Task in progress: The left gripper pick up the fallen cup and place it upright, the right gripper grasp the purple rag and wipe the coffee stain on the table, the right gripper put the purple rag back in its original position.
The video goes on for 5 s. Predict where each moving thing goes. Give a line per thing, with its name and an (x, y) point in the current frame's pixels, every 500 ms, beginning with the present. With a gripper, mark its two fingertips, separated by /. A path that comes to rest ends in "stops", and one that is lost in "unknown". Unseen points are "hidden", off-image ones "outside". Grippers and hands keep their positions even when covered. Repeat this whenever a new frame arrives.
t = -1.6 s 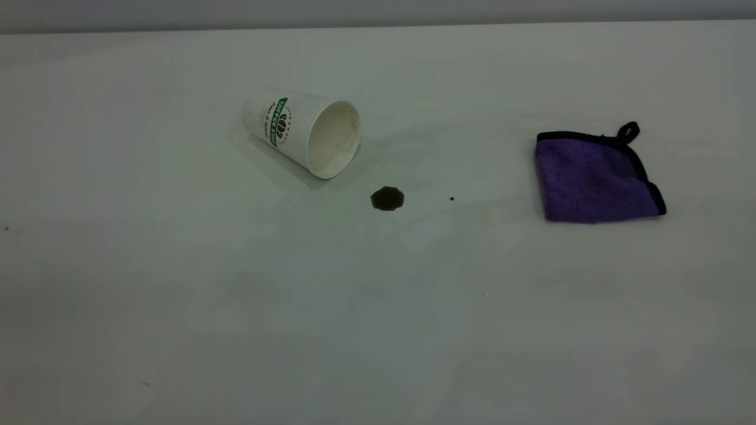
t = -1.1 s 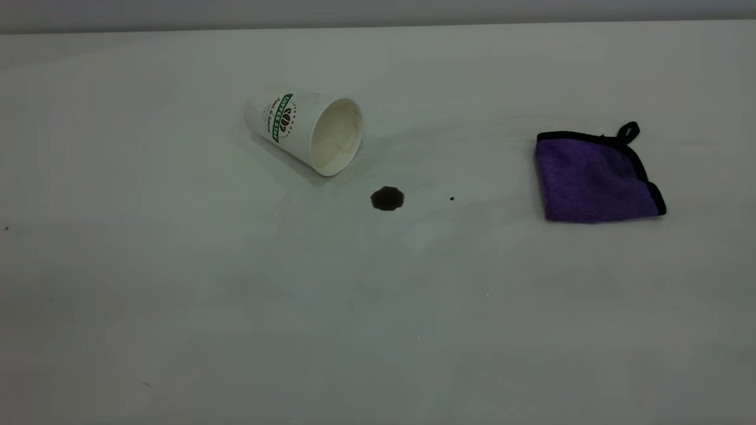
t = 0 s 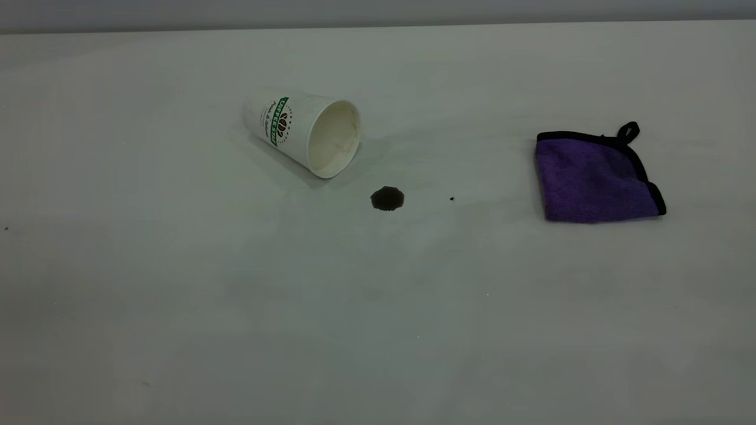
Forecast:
white paper cup: (304, 135) (304, 135) (304, 135) (304, 135) (304, 135) (304, 135) (285, 125) (274, 77) (269, 36) (269, 79) (275, 95)
robot's left gripper: outside outside outside outside (283, 37)/(336, 88) (298, 72)/(339, 119) (273, 77)/(306, 115) (257, 10)/(257, 10) outside (237, 66)/(238, 67) (233, 67)/(260, 71)

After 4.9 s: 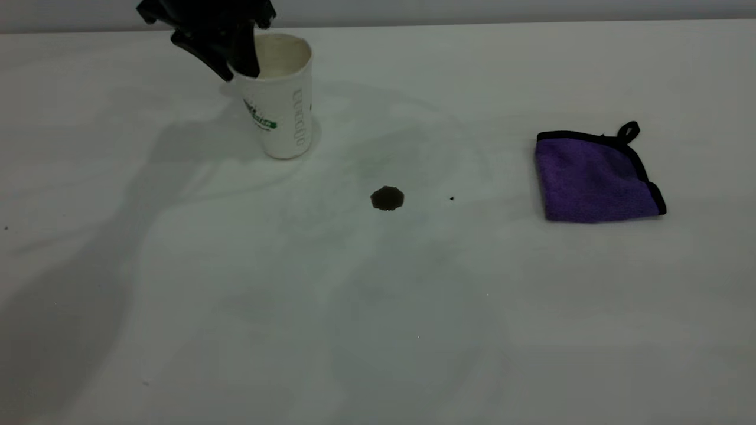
robot's left gripper: (237, 76)/(256, 79) outside outside outside outside outside outside outside stops

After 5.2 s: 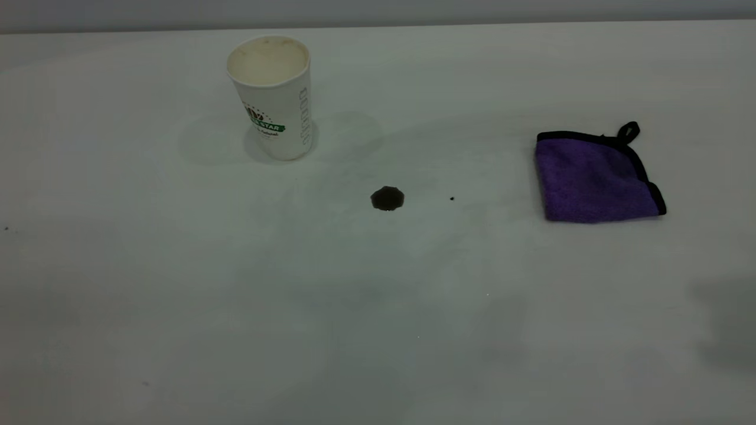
purple rag with black trim: (597, 177) (597, 177) (597, 177) (587, 177) (567, 178) (534, 181) (498, 185) (463, 188) (590, 167) (621, 161) (622, 161)
robot's right gripper: outside (725, 67)/outside (613, 150)/(674, 135) (583, 166)/(627, 156) (580, 165)/(584, 164) (430, 119)/(434, 118) (344, 195)/(348, 193) (420, 184)/(424, 183) (601, 157)/(608, 155) (612, 103)/(670, 85) outside

